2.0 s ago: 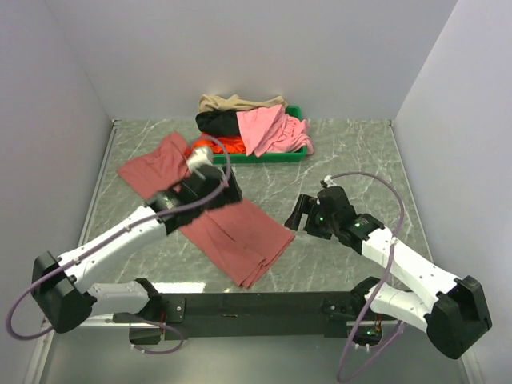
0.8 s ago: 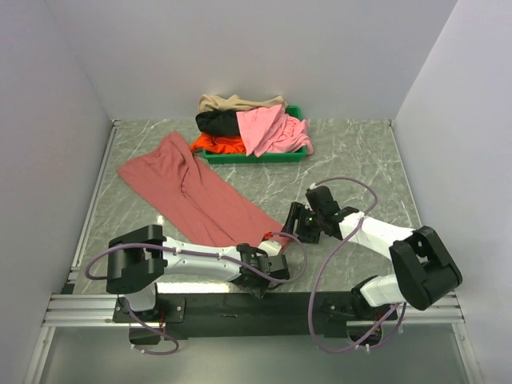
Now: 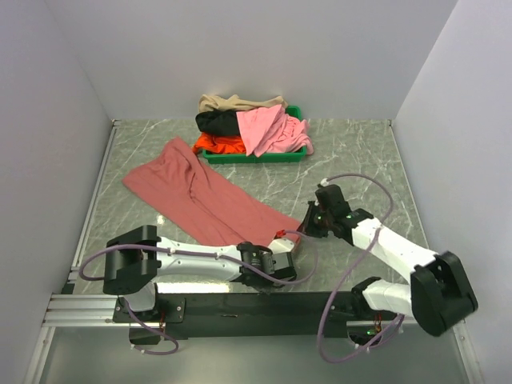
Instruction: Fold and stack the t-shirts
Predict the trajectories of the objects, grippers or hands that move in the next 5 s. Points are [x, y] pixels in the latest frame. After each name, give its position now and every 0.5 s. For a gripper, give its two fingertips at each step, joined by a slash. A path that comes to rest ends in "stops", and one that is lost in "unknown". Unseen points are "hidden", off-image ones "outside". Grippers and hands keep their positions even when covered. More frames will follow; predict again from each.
dusty red t-shirt: [209, 209] [221, 214] [210, 205] [204, 202] [204, 202] [204, 202] [204, 202] [204, 202] [204, 202] [204, 202] [212, 206]
robot's left gripper: [263, 284]/[263, 285] [284, 280]/[284, 280] [243, 246]/[243, 246] [202, 231]/[202, 231] [190, 229]/[194, 228] [179, 223]/[207, 214] [219, 219]/[246, 214] [194, 213]/[219, 204] [190, 206]/[215, 195] [232, 234]/[257, 239] [233, 243]/[244, 246]
robot's right gripper: [299, 231]/[299, 231] [313, 224]/[313, 224] [271, 195]/[271, 195] [238, 174]/[238, 174] [229, 179]/[230, 179] [227, 179]/[245, 180] [256, 200]/[273, 204] [262, 204]/[279, 210] [265, 202]/[281, 208] [275, 198]/[292, 205] [256, 210]/[270, 215]

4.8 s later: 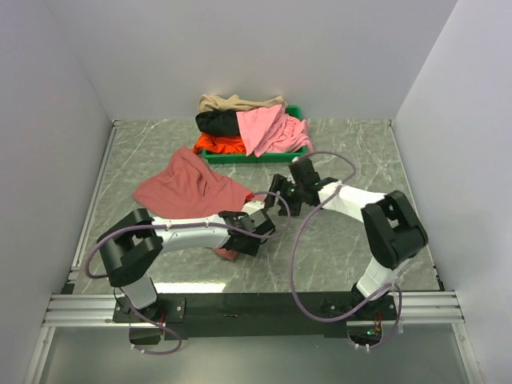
dusty red t-shirt: [204, 202] [223, 213] [241, 225] [247, 228] [241, 225] [233, 222] [230, 220] [230, 220] [230, 220] [230, 237] [230, 246]
robot's left gripper: [232, 242]/[250, 248] [239, 246]/[239, 246] [290, 256]/[290, 256] [296, 252]/[296, 252] [252, 228]/[253, 228] [221, 227]/[221, 227] [195, 231]/[209, 227] [185, 237]/[212, 224] [198, 248]/[221, 233] [197, 253]/[219, 235] [184, 260]/[207, 242]
robot's right gripper: [262, 206]/[278, 213] [261, 213]/[261, 213] [304, 213]/[304, 213] [306, 206]/[306, 206] [268, 184]/[268, 184] [235, 180]/[235, 180] [216, 187]/[221, 187] [212, 176]/[230, 177] [236, 190]/[253, 191] [248, 225]/[264, 227] [250, 246]/[268, 246]

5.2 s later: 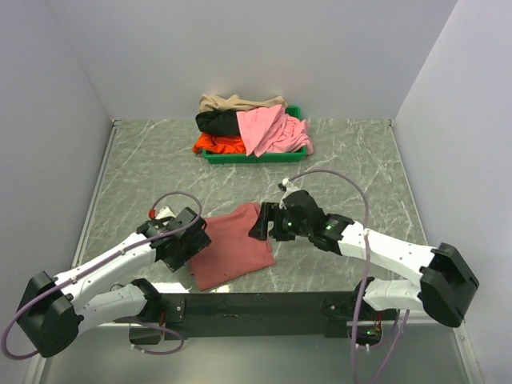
dusty red t-shirt: [230, 246] [226, 243] [207, 231] [177, 223] [153, 218] [137, 215] [130, 212] [130, 212] [130, 212] [128, 214] [122, 222]
robot's left gripper: [183, 263]/[206, 245] [189, 248]/[190, 247] [172, 227]/[172, 227] [139, 220]/[139, 220] [118, 222]/[118, 222] [102, 221]/[102, 221] [96, 216]/[99, 213] [104, 203]/[120, 186] [153, 189]/[175, 172] [161, 214]/[181, 197] [154, 226]/[174, 207]
robot's right gripper: [250, 233]/[268, 233] [262, 223]/[281, 226] [273, 216]/[291, 220] [273, 221]/[292, 225] [277, 218]/[295, 223] [278, 217]/[296, 222] [279, 217]/[298, 221] [280, 215]/[299, 220] [292, 208]/[313, 213] [305, 207]/[328, 214] [305, 213]/[328, 220]

